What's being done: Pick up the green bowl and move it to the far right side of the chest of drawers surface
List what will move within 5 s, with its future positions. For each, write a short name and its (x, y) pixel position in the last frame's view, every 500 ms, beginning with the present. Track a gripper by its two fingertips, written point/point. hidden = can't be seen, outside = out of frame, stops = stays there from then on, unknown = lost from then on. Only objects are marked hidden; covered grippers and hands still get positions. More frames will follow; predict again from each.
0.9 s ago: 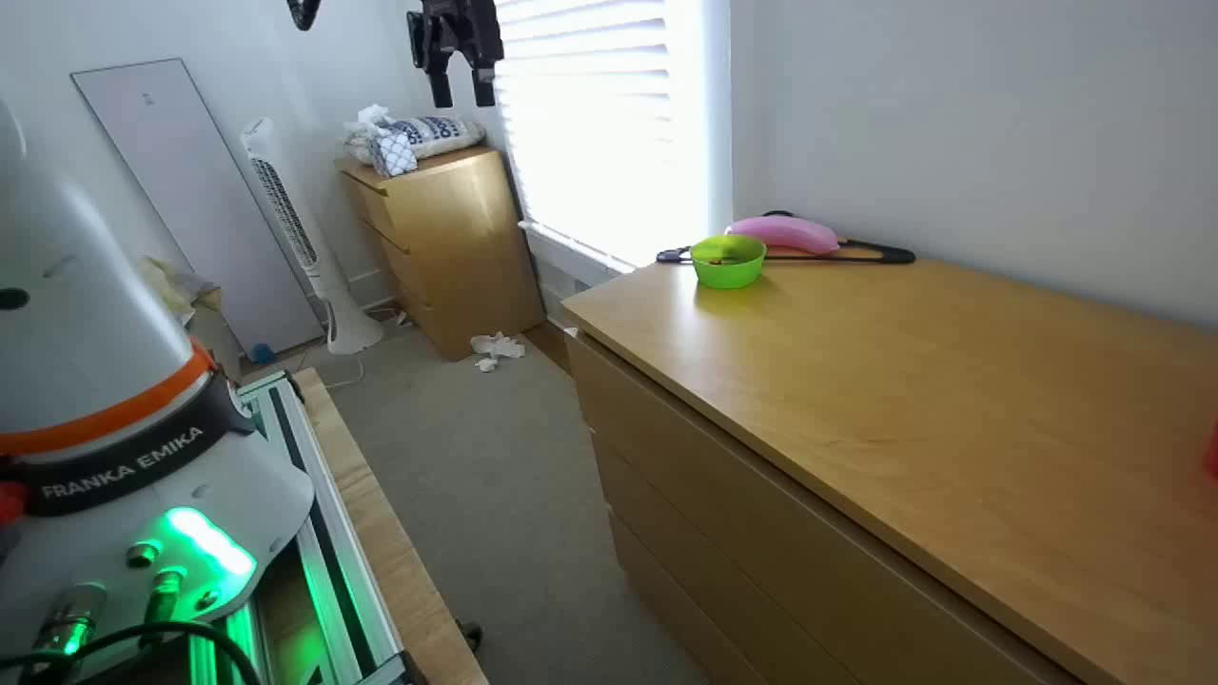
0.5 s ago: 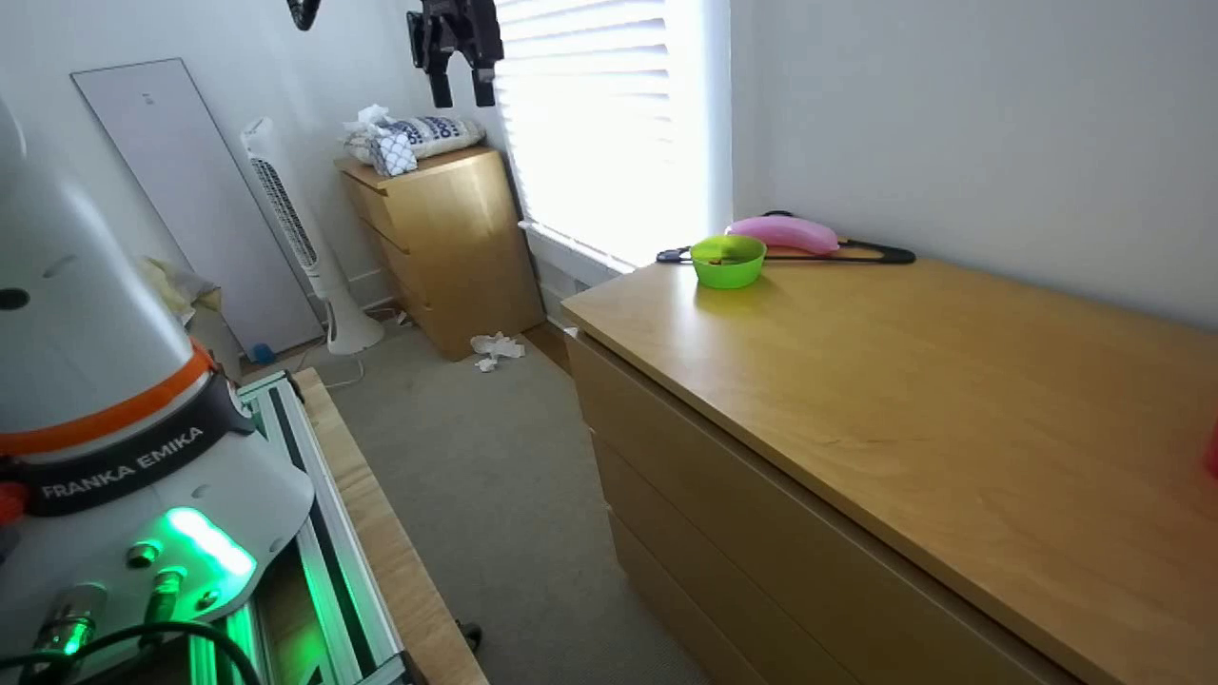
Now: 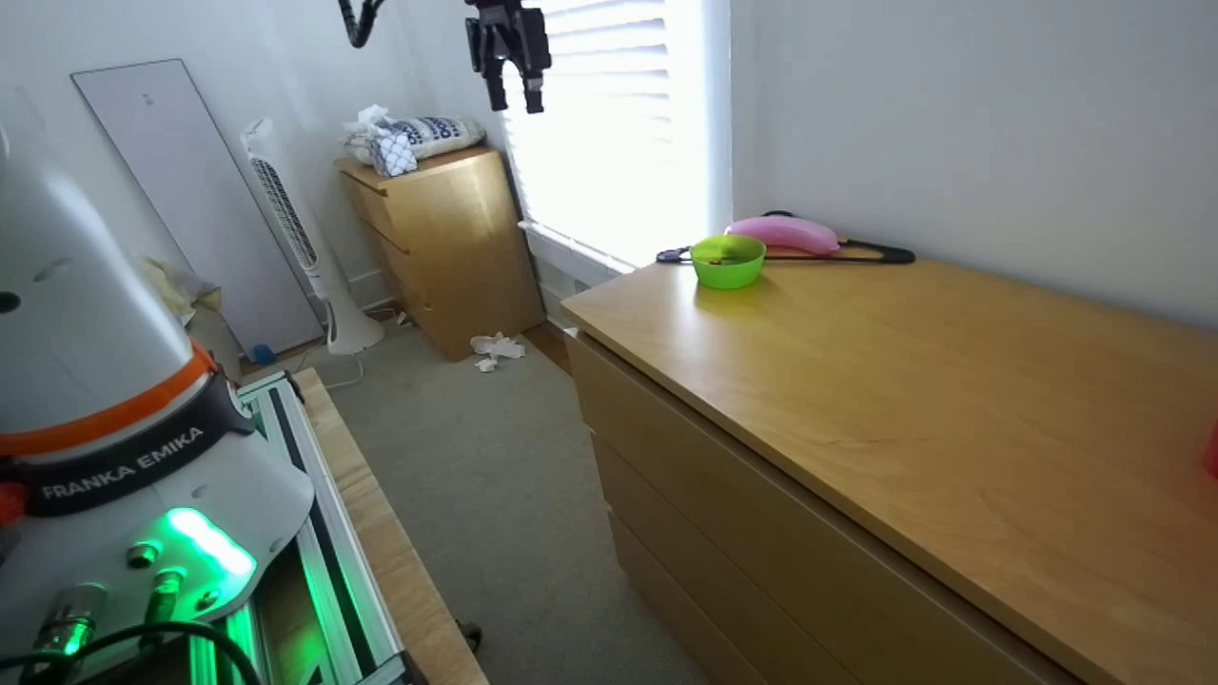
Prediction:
green bowl: (727, 263) (727, 263) (727, 263) (727, 263) (727, 263) (727, 263) (737, 265) (756, 266) (825, 216) (882, 198) (914, 217)
small red die: (727, 259) (727, 259) (727, 259) (727, 259) (727, 259) hidden hidden hidden hidden hidden (934, 225)
black robot gripper: (499, 108)/(535, 110) (609, 153)/(640, 166) (667, 196)/(696, 213) (701, 229)/(727, 250) (716, 250)/(736, 274) (724, 261)/(733, 285) (738, 266)/(740, 278) (756, 264)/(756, 268) (817, 215)/(814, 219) (860, 199)/(855, 203) (878, 219)/(873, 223)

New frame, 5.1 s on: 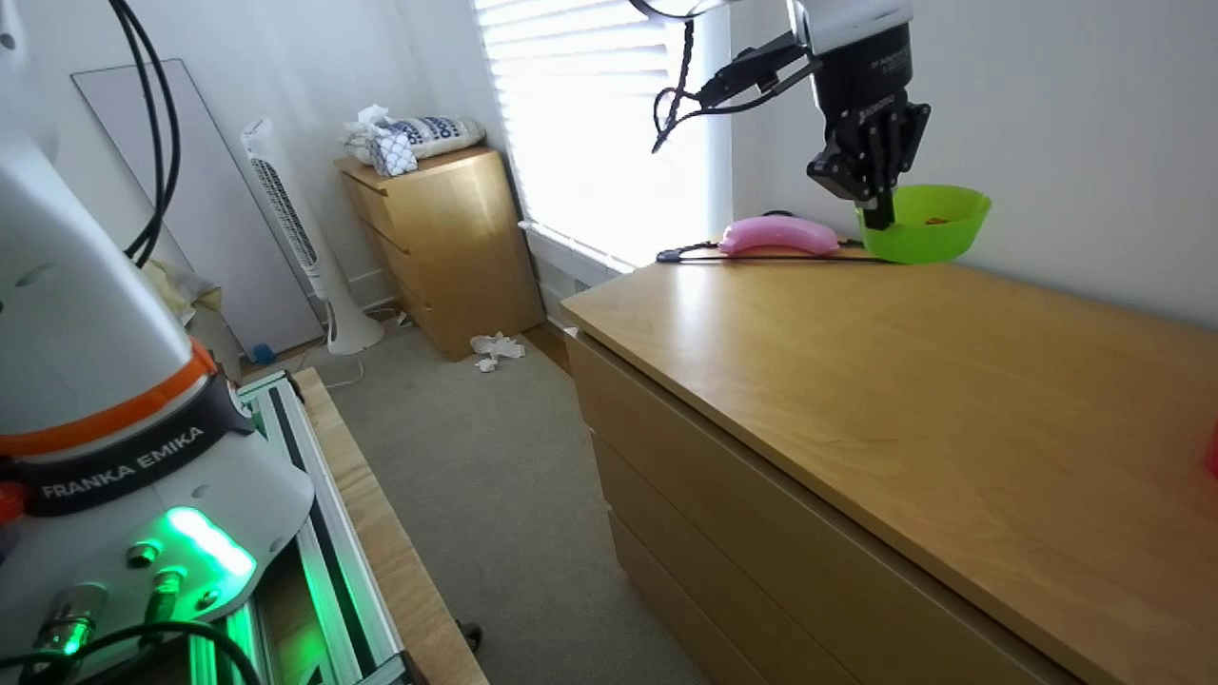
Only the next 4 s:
green bowl: (923, 223) (989, 303) (1055, 384) (1120, 442) (1184, 483) (1200, 516) (1216, 549) stops
small red die: (934, 225) (1008, 309) (1082, 394) hidden hidden hidden hidden hidden hidden
black robot gripper: (883, 225)/(877, 228) (929, 297)/(923, 301) (975, 369)/(969, 374) (1033, 419)/(1027, 425) (1098, 455)/(1092, 460) (1138, 451)/(1115, 479) (1178, 448)/(1137, 498) (1155, 291)/(1105, 349) (1073, 175)/(1018, 221)

